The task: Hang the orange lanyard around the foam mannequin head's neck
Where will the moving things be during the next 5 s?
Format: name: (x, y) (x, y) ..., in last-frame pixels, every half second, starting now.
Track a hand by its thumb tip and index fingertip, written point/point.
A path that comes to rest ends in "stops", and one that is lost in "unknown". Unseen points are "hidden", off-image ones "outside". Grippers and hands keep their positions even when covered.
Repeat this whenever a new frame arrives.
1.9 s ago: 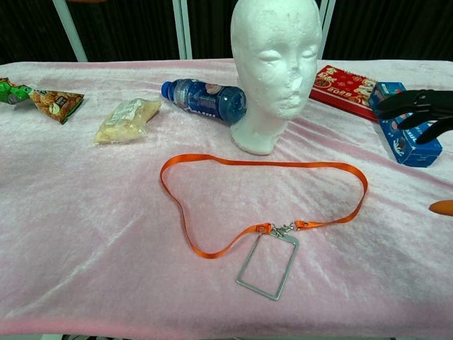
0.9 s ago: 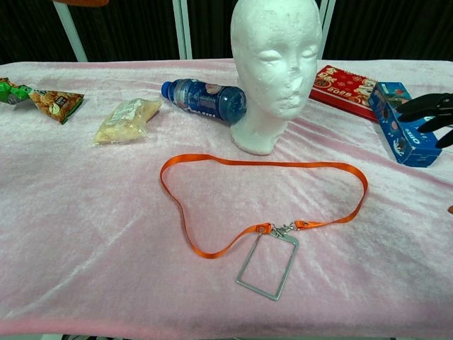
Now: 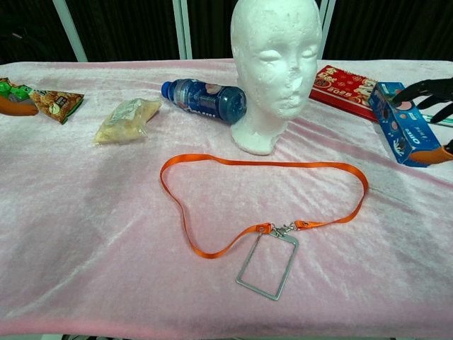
left robot hand: (36, 110)/(45, 55) (81, 142)/(91, 106) (98, 135)/(105, 101) (103, 138)/(111, 103) (99, 141)/(108, 107) (99, 144)/(106, 113) (145, 147)/(150, 130) (167, 150)/(170, 136) (177, 159)/(178, 147) (188, 155)/(188, 142) (200, 156)/(198, 142)
right robot hand: (411, 156)/(393, 101) (353, 155)/(350, 127) (344, 161)/(345, 145) (336, 166)/(339, 154) (333, 166)/(337, 160) (332, 166)/(337, 161) (331, 164)/(336, 161) (332, 164)/(337, 161) (334, 166)/(339, 163) (336, 165)/(342, 162) (340, 162)/(346, 159)

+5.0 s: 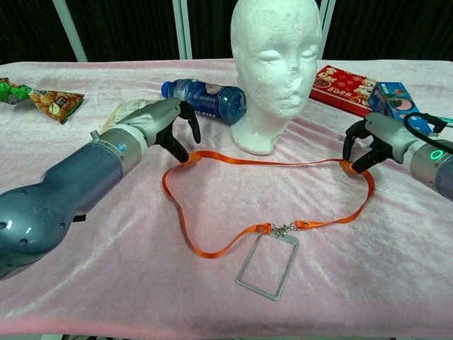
orange lanyard with badge holder: (266, 209) (266, 209) (266, 209) (266, 209) (266, 210) (266, 207) (268, 197) (290, 142) (287, 102) (277, 91) (273, 80)
left robot hand: (200, 156)/(198, 142) (194, 162)/(193, 148) (196, 163)/(194, 151) (194, 161)/(193, 153) (191, 160)/(190, 156) (201, 156)/(200, 151) (187, 133)/(187, 129) (169, 56)/(167, 49) (169, 8)/(167, 6) (180, 0)/(179, 0) outside
right robot hand: (340, 162)/(346, 159) (342, 162)/(347, 159) (338, 164)/(343, 161) (339, 162)/(345, 160) (340, 164)/(345, 161) (331, 159)/(336, 156) (358, 124)/(366, 120) (399, 35)/(408, 27) outside outside outside

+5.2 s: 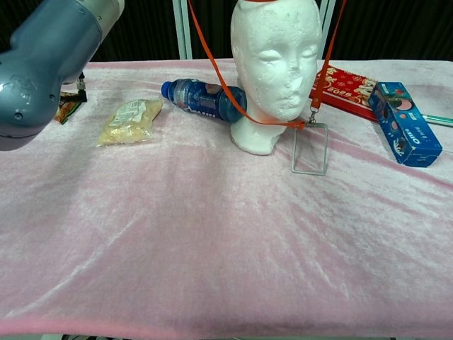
orange lanyard with badge holder: (273, 75) (269, 73) (258, 76) (253, 87) (252, 118) stops
left robot hand: outside (185, 0)/(182, 0) (168, 0)/(166, 0) (170, 50)/(163, 42) (179, 57)/(168, 17) (147, 43)/(138, 1) (93, 37)/(88, 0) outside outside outside outside
right robot hand: outside outside outside (333, 0)/(337, 0) (325, 12)/(333, 0) (335, 7)/(343, 0) outside outside (416, 146)/(404, 110) (348, 154)/(328, 128) (325, 168)/(309, 147)

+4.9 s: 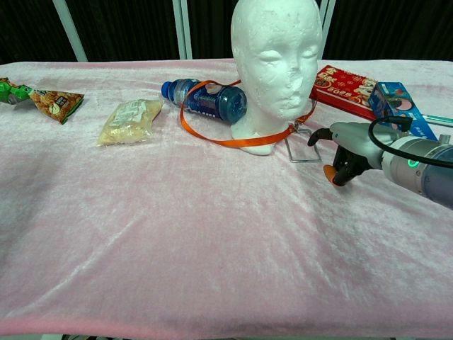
orange lanyard with badge holder: (252, 121) (252, 121) (253, 123) (253, 127) (254, 133) (254, 138) (255, 146) (257, 155) (260, 163) stops
right robot hand: (325, 166)/(309, 144) (323, 175)/(308, 156) (325, 181)/(309, 162) (321, 186)/(305, 170) (321, 195)/(303, 180) (321, 209)/(301, 193) (319, 227)/(297, 212) (326, 252)/(300, 236) (336, 269)/(306, 245) (360, 243)/(328, 193) (452, 174)/(431, 113)

